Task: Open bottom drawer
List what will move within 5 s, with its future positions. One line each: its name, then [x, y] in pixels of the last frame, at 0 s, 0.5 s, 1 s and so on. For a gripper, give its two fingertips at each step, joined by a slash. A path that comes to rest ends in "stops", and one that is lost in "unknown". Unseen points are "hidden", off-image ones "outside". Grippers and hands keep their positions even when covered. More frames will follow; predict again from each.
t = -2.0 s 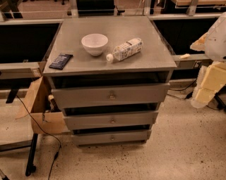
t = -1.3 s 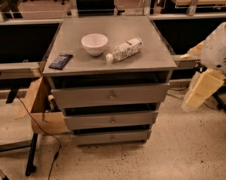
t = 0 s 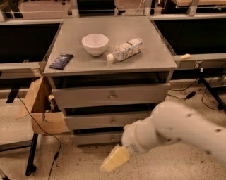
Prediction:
robot gripper with yellow fingers: [102, 170]/[125, 128] [99, 177]/[121, 133] [97, 177]/[119, 134] [100, 172]/[120, 137] [100, 168]/[114, 143] [98, 167]/[115, 147] [97, 171]/[114, 153] [99, 162]/[120, 143] [103, 149]/[121, 140] [107, 141]/[121, 136] [112, 134]/[121, 133]

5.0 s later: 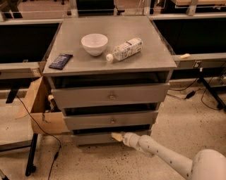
robot gripper with yellow fingers: [112, 134]/[121, 133] [116, 131]/[118, 130] [115, 130]/[117, 128] [113, 129]/[116, 128] [111, 130]/[113, 128] [110, 131]/[111, 129] [109, 131]/[111, 129] [109, 131]/[110, 129] [106, 131]/[108, 129] [105, 133]/[106, 130] [104, 133]/[106, 131]

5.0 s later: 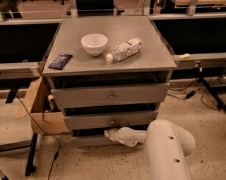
robot gripper with yellow fingers: [104, 133]/[106, 131] [104, 134]/[105, 132] [104, 135]/[105, 133] [104, 136]/[105, 134] [104, 137]/[105, 135] [104, 138]/[105, 136] [104, 140]/[105, 138] [105, 141]/[106, 138] stops

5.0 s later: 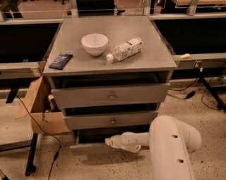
robot gripper with yellow fingers: [105, 141]/[107, 139] [107, 136]/[109, 133] [110, 133]/[111, 130] [113, 135]/[114, 133] [115, 138]/[117, 136] [118, 142]/[119, 139] [120, 145]/[121, 143] [120, 146]/[121, 144] [120, 148]/[121, 145] [119, 149]/[121, 146] [120, 150]/[121, 147]

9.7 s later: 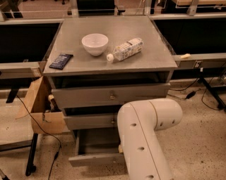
robot gripper with yellow fingers: [120, 152]/[119, 148] [120, 152]/[120, 148] [121, 152]/[120, 148] [121, 152]/[121, 148] [122, 152]/[121, 148] [122, 152]/[122, 148] [123, 152]/[122, 148] [123, 152]/[123, 148] [126, 150]/[126, 146] [130, 146]/[130, 143] [129, 146]/[129, 143]

